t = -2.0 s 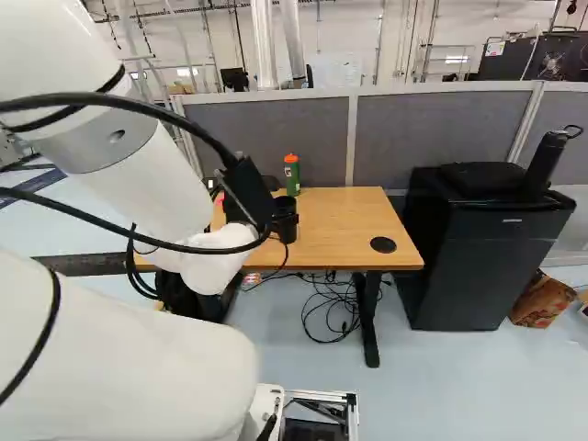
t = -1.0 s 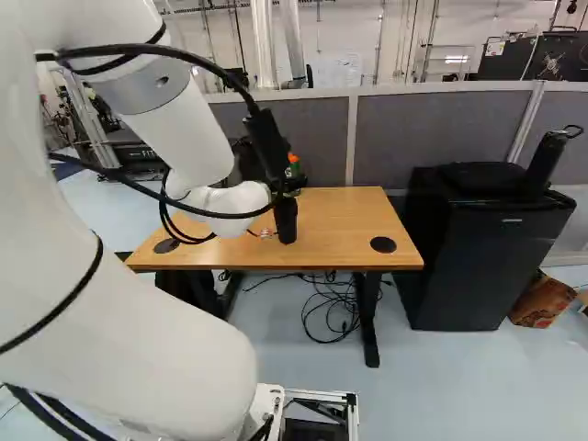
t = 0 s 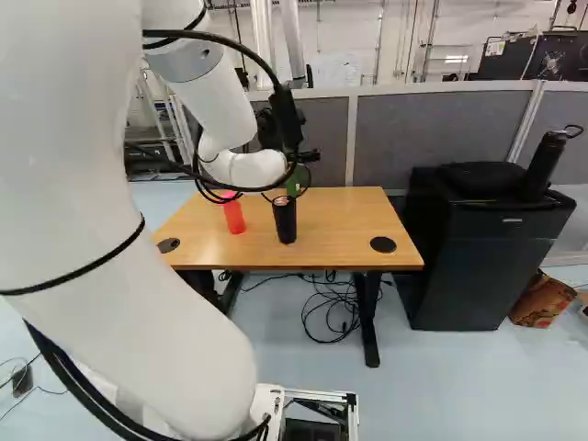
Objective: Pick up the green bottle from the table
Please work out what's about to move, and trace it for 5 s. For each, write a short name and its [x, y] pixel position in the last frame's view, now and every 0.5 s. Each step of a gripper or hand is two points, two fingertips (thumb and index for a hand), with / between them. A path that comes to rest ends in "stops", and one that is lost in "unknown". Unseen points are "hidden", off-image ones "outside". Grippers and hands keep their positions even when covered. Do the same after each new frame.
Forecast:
robot gripper: [268, 154]/[300, 154] [272, 153]/[302, 153] [275, 155]/[302, 155] [277, 160]/[302, 160] [278, 163]/[303, 163] [279, 165]/[303, 165] [280, 168]/[303, 168] [281, 170]/[303, 170] stops

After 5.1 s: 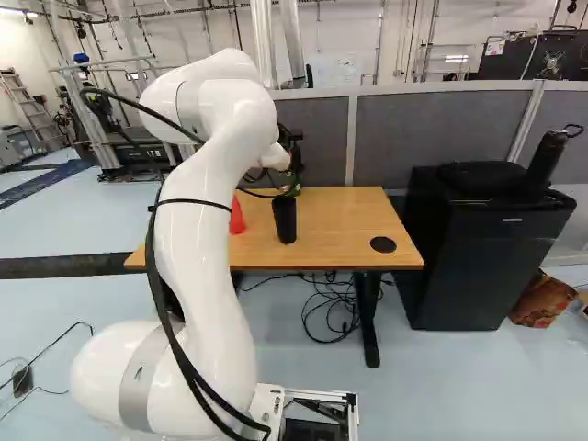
green bottle with orange cap: [292, 175] [289, 169] [285, 162] [280, 156] [276, 149] [273, 144] [272, 143] [272, 143] [270, 144] [269, 146] [269, 153]
white patterned game controller: hidden hidden hidden hidden hidden hidden hidden [571, 183] [541, 161] stops
robot gripper: [285, 172]/[300, 172] [282, 166]/[297, 166] [278, 158]/[294, 158] [272, 152]/[289, 152] [267, 145]/[284, 145] [264, 140]/[281, 140] [263, 138]/[280, 138] [263, 139]/[280, 139] [261, 139]/[279, 139] [260, 141]/[278, 141] [259, 147]/[279, 147]
human hand on the left: outside outside outside outside outside outside outside [584, 184]/[536, 192] [559, 156]/[508, 167] [554, 152]/[507, 160] [557, 152]/[513, 163]
human hand on the right: outside outside outside outside outside outside outside outside [554, 149]/[543, 150] [544, 143]/[532, 147] [542, 143]/[529, 148]

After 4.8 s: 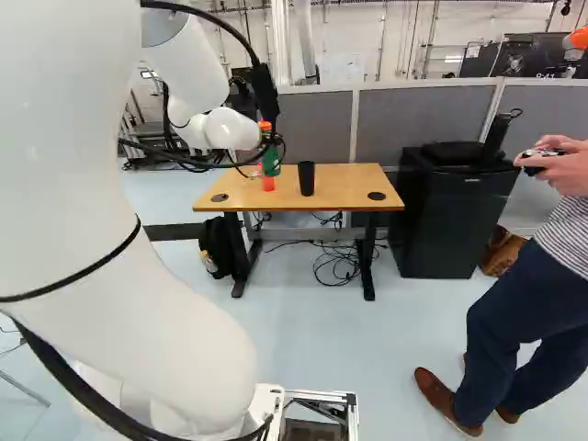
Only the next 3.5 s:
green bottle with orange cap: [269, 149] [270, 160] [270, 174] [271, 194] [271, 213] [270, 222] stops
robot gripper: [259, 143]/[278, 143] [260, 155]/[279, 155] [260, 169]/[280, 169] [260, 189]/[281, 189] [260, 208]/[281, 208] [259, 216]/[280, 216] stops
human hand on the right: [546, 144]/[534, 148] [536, 142]/[522, 147] [541, 144]/[522, 151] outside outside outside outside outside

